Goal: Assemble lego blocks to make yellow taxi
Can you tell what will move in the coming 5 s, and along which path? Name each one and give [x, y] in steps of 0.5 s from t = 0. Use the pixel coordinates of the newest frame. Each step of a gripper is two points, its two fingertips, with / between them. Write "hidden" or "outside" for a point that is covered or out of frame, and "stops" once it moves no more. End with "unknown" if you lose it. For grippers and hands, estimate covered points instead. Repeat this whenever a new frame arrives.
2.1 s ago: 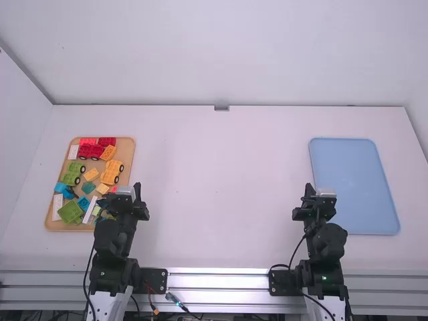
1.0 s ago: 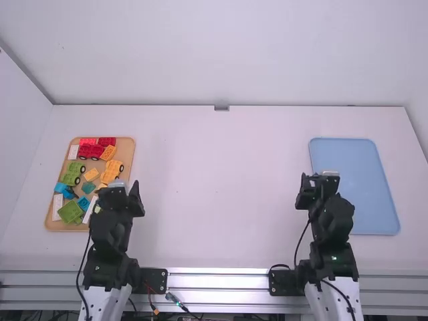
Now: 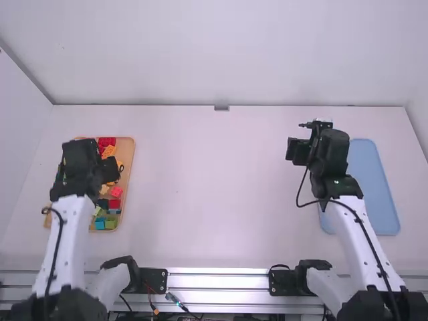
yellow wheeled car base: [112, 173] [112, 173] [112, 173] [112, 173] [110, 173] [110, 173] [110, 172] [116, 168] [153, 158] [207, 185] [215, 196]
robot's left gripper: [82, 173]/[110, 166] [79, 158]/[106, 159] [91, 156]/[115, 162] [106, 162]/[128, 168] [97, 168]/[118, 170] [103, 168]/[124, 172] [106, 166]/[119, 168] [111, 166]/[123, 169] [156, 143]/[166, 153] [217, 178]/[218, 192] [222, 186]/[222, 200]

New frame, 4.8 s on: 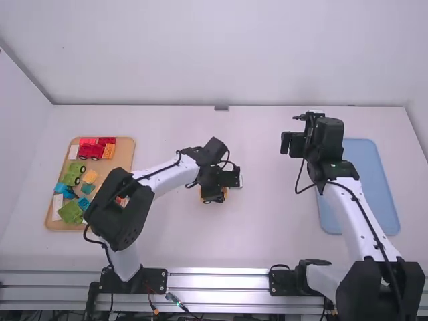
robot's left gripper: [220, 185]/[220, 199] [224, 192]/[224, 205] [222, 185]/[222, 209] [218, 176]/[218, 200] [139, 144]/[157, 161] [69, 159]/[94, 167] [82, 165]/[101, 176] [87, 176]/[100, 182] [86, 179]/[95, 183] [87, 179]/[92, 181] [84, 176]/[96, 181]

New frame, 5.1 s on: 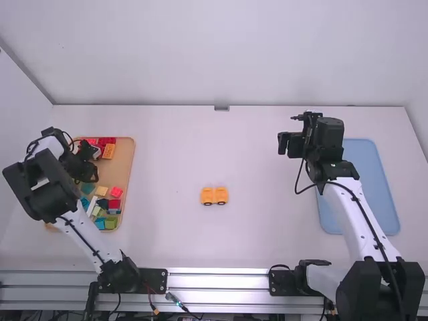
small yellow brick: [91, 176] [94, 165] [96, 155] [113, 146] [176, 147] [202, 156] [210, 159] [215, 160] [215, 159] [223, 162] [235, 165]
robot's left gripper: [85, 176]/[96, 180] [87, 177]/[93, 179] [85, 170]/[88, 170] [103, 147]/[106, 147] [178, 153]/[180, 156] [203, 156]/[205, 160] [209, 159]/[210, 163] [215, 162]/[215, 166] [215, 162]/[216, 166] [214, 152]/[217, 176] [190, 151]/[205, 168]
robot's right gripper: [279, 135]/[307, 133] [279, 135]/[307, 133] [269, 131]/[296, 127] [246, 132]/[270, 122] [223, 143]/[238, 128] [218, 162]/[220, 141] [216, 170]/[213, 149] [212, 169]/[210, 154] [212, 163]/[211, 157] [212, 159]/[211, 153] [228, 158]/[232, 156]

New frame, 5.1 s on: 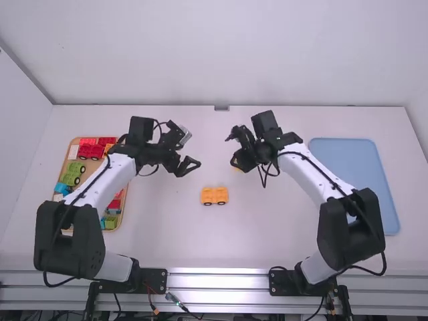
small yellow brick: [237, 166] [249, 195] stops
robot's left gripper: [184, 147]/[199, 164] [176, 145]/[187, 168] [175, 146]/[186, 168] [174, 147]/[185, 170] [174, 147]/[185, 170] [177, 149]/[186, 173] [195, 165]/[197, 193] [202, 176]/[204, 201] stops
robot's right gripper: [232, 162]/[237, 159] [245, 196]/[247, 190] [244, 196]/[244, 190] [244, 197]/[245, 191] [243, 207]/[247, 184] [237, 190]/[244, 167] [249, 186]/[261, 163] [246, 203]/[255, 180] [246, 205]/[253, 184] [248, 201]/[253, 188] [247, 202]/[251, 193]

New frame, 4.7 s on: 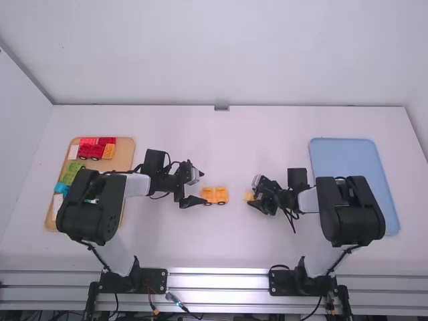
small yellow brick: [251, 197] [249, 197] [248, 195] [239, 192] [229, 194] [227, 192] [225, 189] [222, 188] stops
robot's left gripper: [204, 175]/[206, 200] [204, 176]/[206, 200] [204, 178]/[206, 203] [208, 180]/[211, 205] [212, 183]/[214, 202] stops
robot's right gripper: [248, 202]/[252, 190] [247, 201]/[250, 194] [246, 199]/[248, 192] [238, 196]/[239, 190] [229, 199]/[229, 191] [227, 198]/[227, 190] [223, 195]/[224, 188] [222, 192]/[222, 185] stops

